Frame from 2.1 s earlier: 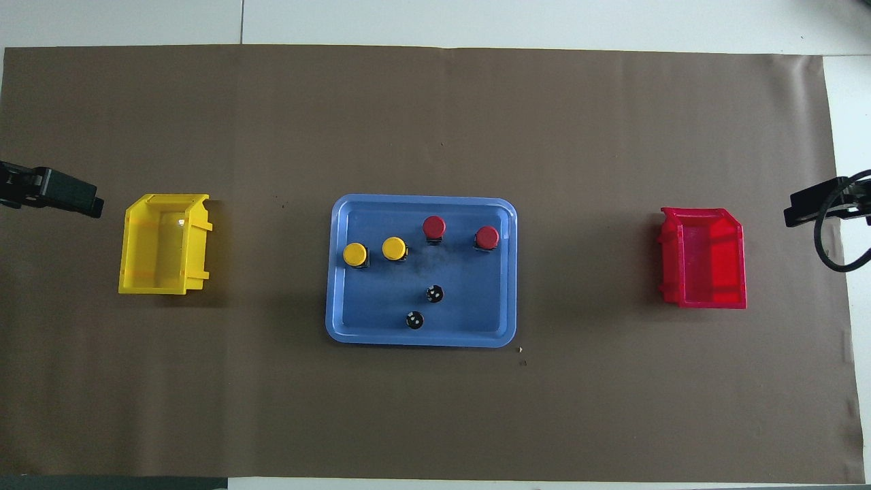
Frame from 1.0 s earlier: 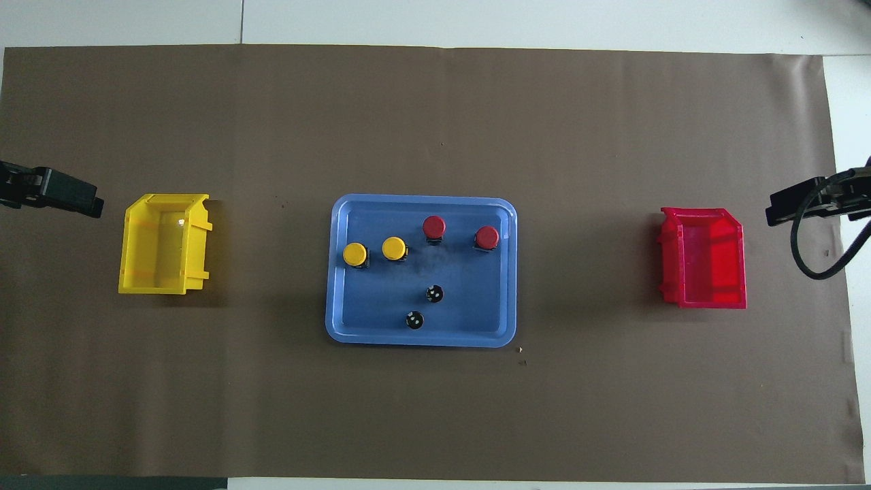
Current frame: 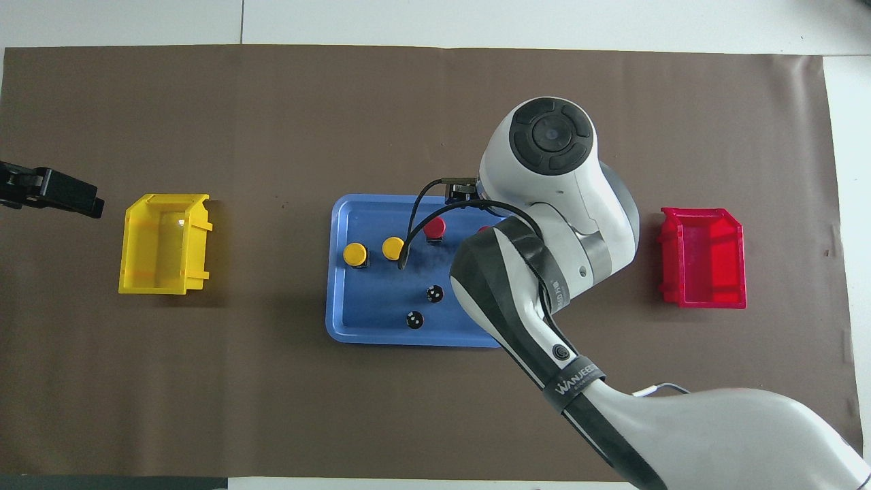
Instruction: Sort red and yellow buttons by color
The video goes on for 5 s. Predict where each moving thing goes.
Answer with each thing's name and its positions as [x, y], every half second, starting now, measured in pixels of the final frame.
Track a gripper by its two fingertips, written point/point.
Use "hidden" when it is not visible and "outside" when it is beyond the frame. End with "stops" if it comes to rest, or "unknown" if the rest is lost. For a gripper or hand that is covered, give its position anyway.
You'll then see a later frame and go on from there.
red button: hidden [486, 238] [486, 238] hidden [723, 244] [715, 259] [710, 272] [706, 279] stops
yellow button: [355, 255] [355, 255] [355, 255] [355, 255] [355, 255] [355, 255] [355, 254] [329, 251] [242, 248] [155, 245] [152, 258]
robot's left gripper: [93, 208]/[18, 200] [94, 226]/[19, 218] [86, 227]/[11, 221] [259, 228]/[207, 229] [366, 251]/[327, 254] [371, 249]/[334, 253] [364, 252]/[340, 254] [345, 239]/[322, 242] [164, 206]/[137, 206] [134, 231]/[109, 232] [158, 256]/[135, 257]
robot's right gripper: [520, 205]/[466, 201] [510, 230]/[468, 228] [504, 234]/[475, 233] [523, 225]/[499, 225] [736, 222]/[709, 226] [737, 253]/[714, 258] [729, 265]/[707, 270] [726, 270]/[697, 277] [739, 235]/[699, 244] [485, 212]/[443, 212] [445, 209]/[407, 207]

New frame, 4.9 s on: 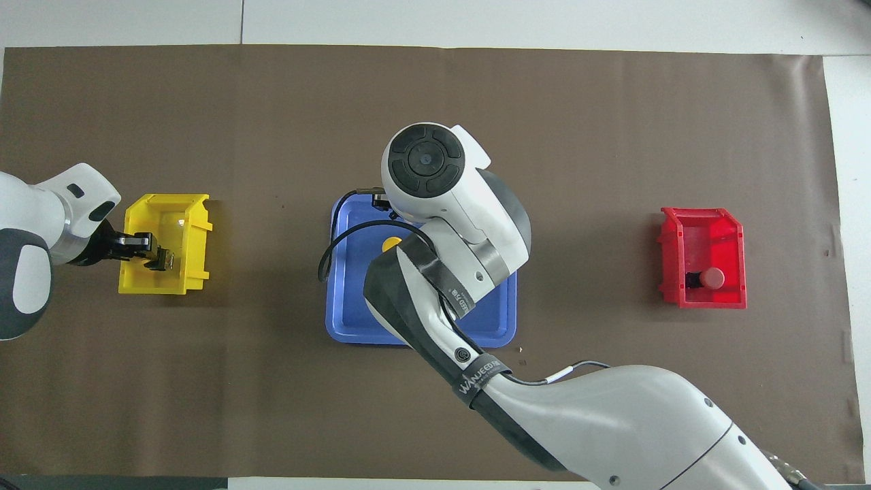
red button: hidden hidden hidden hidden [708, 200] [712, 221] [708, 230] stops
yellow button: [395, 249] [395, 249] [395, 249] [395, 249] [395, 249] [395, 249] hidden hidden [346, 207] [203, 186] [145, 205]
robot's left gripper: [150, 252]/[127, 253] [165, 261]/[142, 262] [166, 257]/[135, 258] [96, 216]/[26, 209] [217, 184]/[149, 180] [399, 225]/[346, 226] [414, 244]/[364, 246] [406, 246]/[380, 248] [365, 210]/[342, 213] [188, 175]/[162, 174] [146, 202]/[122, 202]
robot's right gripper: [442, 209]/[404, 207] [448, 221]/[411, 219] [446, 228]/[423, 227] [590, 175]/[564, 177] [730, 193]/[707, 198] [732, 217]/[710, 223] [725, 225]/[704, 232] [711, 232]/[691, 238] [740, 220]/[699, 233] [819, 200]/[755, 211] outside/[812, 207]

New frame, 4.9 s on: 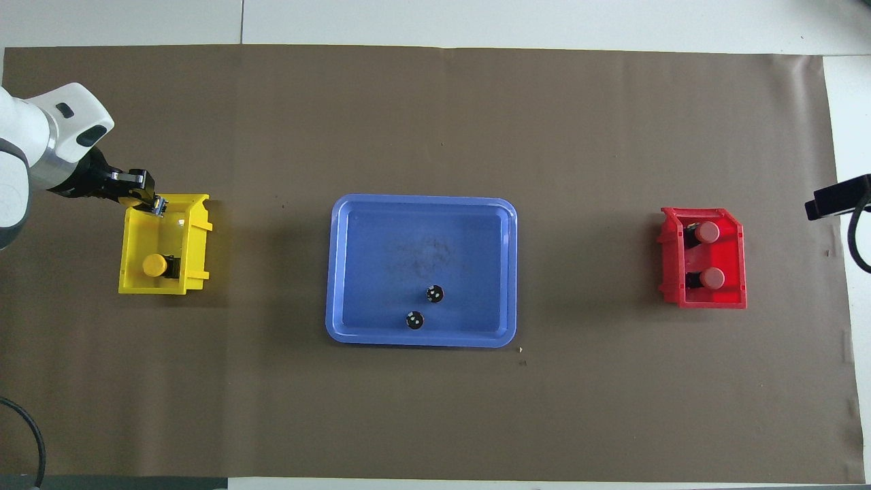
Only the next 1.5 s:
yellow button: [143, 203] [154, 220] stops
robot's left gripper: [147, 198]/[123, 197] [153, 221]/[130, 222] [170, 224]/[148, 225] [164, 212]/[138, 213]
robot's right gripper: outside/[814, 209] [852, 193]/[773, 202] [863, 205]/[784, 211] [861, 206]/[783, 212]

